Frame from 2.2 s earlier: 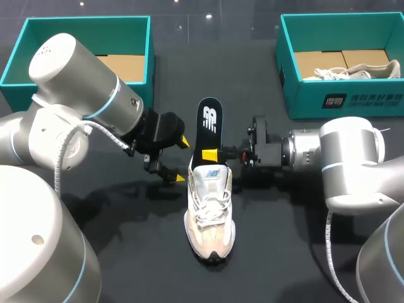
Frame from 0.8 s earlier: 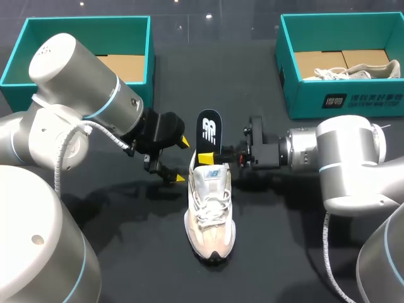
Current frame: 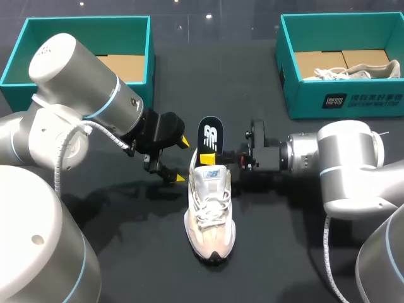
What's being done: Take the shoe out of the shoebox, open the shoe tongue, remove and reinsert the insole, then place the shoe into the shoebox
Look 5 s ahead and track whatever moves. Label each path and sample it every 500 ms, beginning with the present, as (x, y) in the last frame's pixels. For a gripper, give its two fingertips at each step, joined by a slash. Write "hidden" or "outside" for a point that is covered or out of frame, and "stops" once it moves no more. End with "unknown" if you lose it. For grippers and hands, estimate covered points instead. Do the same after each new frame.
black insole with white logo: (210, 175) (210, 178) (210, 181) (210, 184) (210, 194) (210, 197) (210, 197) (210, 199) stops
robot's right gripper: (200, 159)/(200, 158) (198, 168)/(199, 167) (196, 160)/(198, 155) (199, 150)/(200, 149) (200, 164)/(200, 163) (198, 166)/(199, 163) (197, 154)/(199, 151) (199, 161)/(199, 160) (197, 162)/(198, 160) (197, 153)/(200, 148) (200, 149)/(205, 144)

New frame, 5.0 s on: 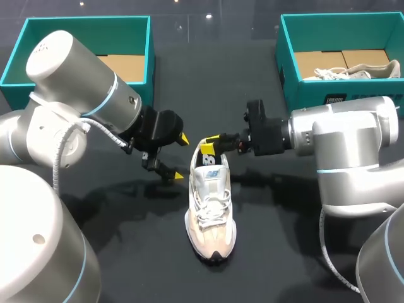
robot's left gripper: (185, 147)/(181, 177) (180, 145)/(174, 175) (160, 136)/(150, 166) (138, 127)/(125, 156) (118, 116)/(100, 145) (103, 108)/(80, 135) (88, 95)/(61, 119) (82, 89)/(54, 111) stops
robot's right gripper: (200, 149)/(205, 144) (209, 143)/(214, 138) (220, 137)/(227, 133) (231, 128)/(240, 126) (230, 122)/(240, 123) (212, 128)/(224, 130) (203, 143)/(204, 143) (192, 148)/(192, 148) (196, 147)/(196, 147) (199, 154)/(199, 154) (200, 159)/(200, 158)

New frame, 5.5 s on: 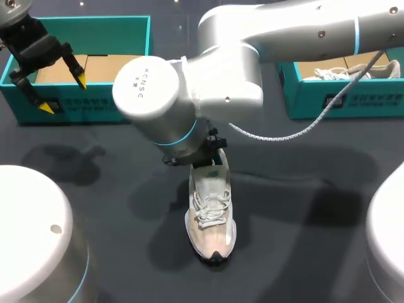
robot's right gripper: (205, 165)/(205, 165) (207, 169)/(207, 169) (213, 161)/(213, 161) (215, 170)/(215, 170) (207, 160)/(207, 160) (207, 172)/(207, 172) (208, 175)/(208, 175) (212, 169)/(212, 169) (204, 176)/(212, 177) (190, 178)/(222, 177) (193, 178)/(227, 177)

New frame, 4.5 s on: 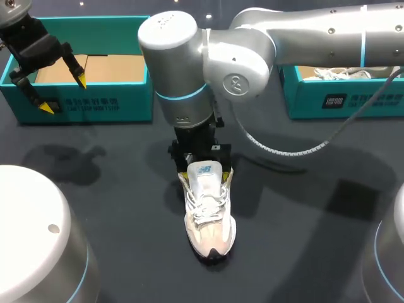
robot's right gripper: (190, 178)/(222, 177) (193, 178)/(227, 177) (191, 177)/(225, 175) (190, 178)/(224, 172) (189, 176)/(223, 173) (188, 166)/(221, 162) (185, 162)/(220, 155) (188, 164)/(221, 151) (193, 163)/(214, 155) (198, 160)/(205, 157) (205, 173)/(214, 170)

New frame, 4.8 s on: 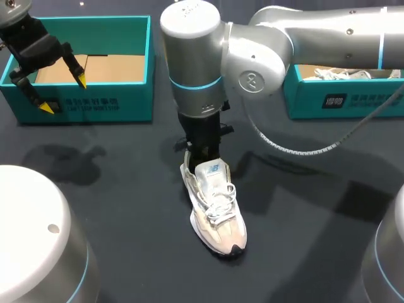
robot's right gripper: (202, 169)/(209, 167) (202, 174)/(217, 168) (198, 179)/(217, 172) (193, 181)/(225, 168) (193, 184)/(226, 172) (195, 185)/(229, 173) (201, 194)/(237, 186) (207, 203)/(243, 195) (220, 199)/(234, 194) (209, 186)/(220, 179) (205, 185)/(216, 179)

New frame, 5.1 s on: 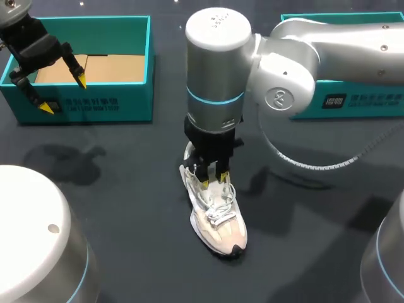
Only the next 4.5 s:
robot's right gripper: (205, 185)/(216, 180) (203, 187)/(214, 182) (203, 186)/(213, 182) (204, 177)/(215, 170) (187, 168)/(204, 139) (190, 168)/(200, 135) (201, 153)/(196, 122) (196, 156)/(192, 128) (200, 162)/(195, 134) (200, 159)/(196, 139)

